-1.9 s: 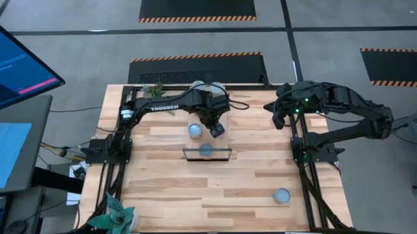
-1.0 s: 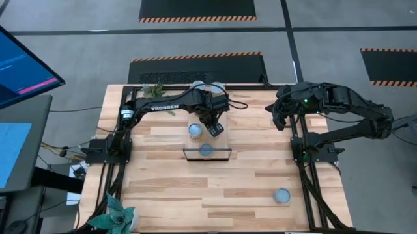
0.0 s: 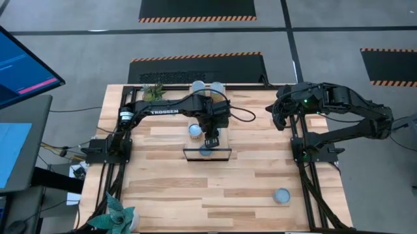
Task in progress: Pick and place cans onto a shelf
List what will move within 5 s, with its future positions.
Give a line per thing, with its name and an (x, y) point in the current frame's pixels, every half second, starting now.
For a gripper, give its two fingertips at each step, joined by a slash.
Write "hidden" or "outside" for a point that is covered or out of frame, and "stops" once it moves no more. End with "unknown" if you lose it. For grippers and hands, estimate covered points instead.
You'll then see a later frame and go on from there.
robot's left gripper: (215, 136)/(215, 138) (215, 135)/(215, 137) (216, 126)/(217, 128) (202, 128)/(202, 129) (187, 128)/(187, 130) (185, 126)/(186, 128) (189, 130)/(189, 131) (189, 117)/(189, 119) (192, 124)/(192, 126) (192, 124)/(192, 125) (197, 122)/(197, 124)

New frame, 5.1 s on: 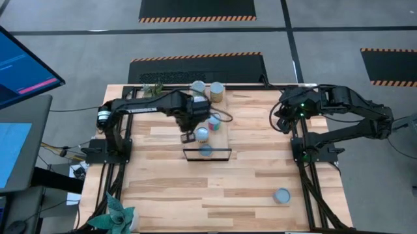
robot's left gripper: (189, 124)/(189, 126) (182, 131)/(183, 132) (169, 129)/(170, 131) (166, 126)/(167, 127) (164, 125)/(165, 127) (164, 125)/(165, 126) (176, 121)/(177, 123) (195, 133)/(196, 134) (202, 141)/(203, 142) (199, 147)/(200, 148) (202, 148)/(203, 148)
robot's right gripper: (274, 115)/(275, 114) (263, 119)/(264, 119) (230, 130)/(230, 130) (218, 144)/(218, 143) (210, 148)/(210, 148) (205, 144)/(205, 144) (223, 127)/(223, 126) (268, 107)/(269, 106) (293, 105)/(294, 104) (306, 103)/(307, 102) (306, 104)/(307, 103)

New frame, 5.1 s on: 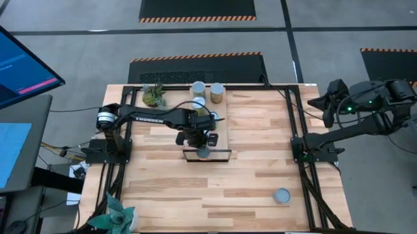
robot's left gripper: (202, 148)/(204, 148) (201, 149)/(202, 149) (197, 150)/(199, 150) (193, 149)/(195, 149) (205, 128)/(207, 128) (202, 127)/(204, 128) (202, 131)/(203, 131) (198, 133)/(200, 134) (195, 133)/(197, 133) (203, 126)/(204, 127) (215, 113)/(216, 113)

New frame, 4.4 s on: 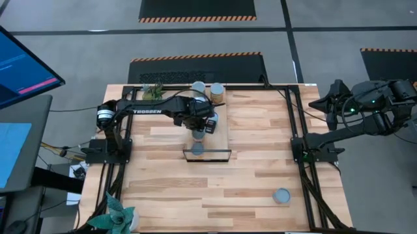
pink and teal can: (211, 120) (211, 121) (210, 121) (208, 121) (205, 122) (204, 122) (202, 122) (200, 122) (201, 122) hidden hidden
robot's left gripper: (200, 128)/(201, 129) (216, 111)/(217, 112) (212, 115)/(214, 116) (205, 117)/(207, 118) (200, 114)/(202, 115) (205, 117)/(207, 118) (201, 119)/(202, 120) (197, 119)/(199, 119) (198, 115)/(200, 116) (205, 113)/(206, 115) (189, 118)/(190, 120)
robot's right gripper: (307, 106)/(308, 105) (307, 106)/(308, 105) (307, 106)/(308, 105) (307, 106)/(308, 106) (307, 106)/(308, 106) (307, 106)/(308, 106) (307, 108)/(308, 106) (307, 108)/(308, 107) (307, 108)/(308, 107) (300, 114)/(300, 113) (285, 146)/(285, 144)

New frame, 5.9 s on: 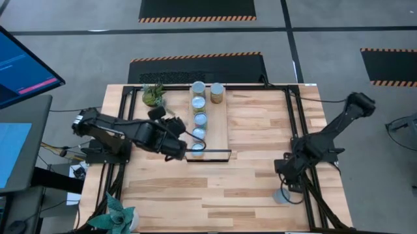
short silver can: (281, 196) (280, 196) (274, 190) (260, 156) (237, 119) (222, 129) (217, 135) stops
robot's right gripper: (287, 186)/(286, 180) (283, 194)/(283, 188) (273, 187)/(273, 186) (265, 152)/(266, 151) (243, 117)/(243, 116) (223, 126)/(224, 126) (219, 132)/(219, 132) (218, 133)/(220, 130) (213, 126)/(215, 123) (212, 119)/(214, 116) (208, 122)/(210, 119)

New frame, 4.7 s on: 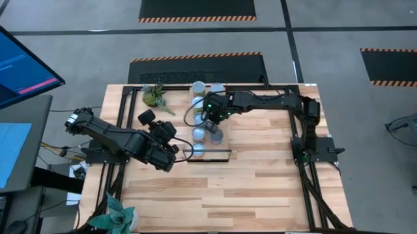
robot's left gripper: (170, 122)/(171, 124) (170, 122)/(171, 124) (168, 120)/(170, 121) (175, 117)/(177, 118) (184, 119)/(186, 119) (189, 117)/(191, 118) (189, 115)/(191, 116) (176, 121)/(178, 122) (170, 125)/(171, 126) stops
robot's right gripper: (211, 120)/(213, 117) (209, 120)/(210, 118) (227, 107)/(229, 104) (260, 106)/(262, 103) (272, 108)/(273, 105) (273, 108)/(275, 105) (272, 109)/(274, 106) (250, 125)/(252, 122) (232, 142)/(232, 139) (222, 143)/(222, 140) (221, 140)/(221, 138)

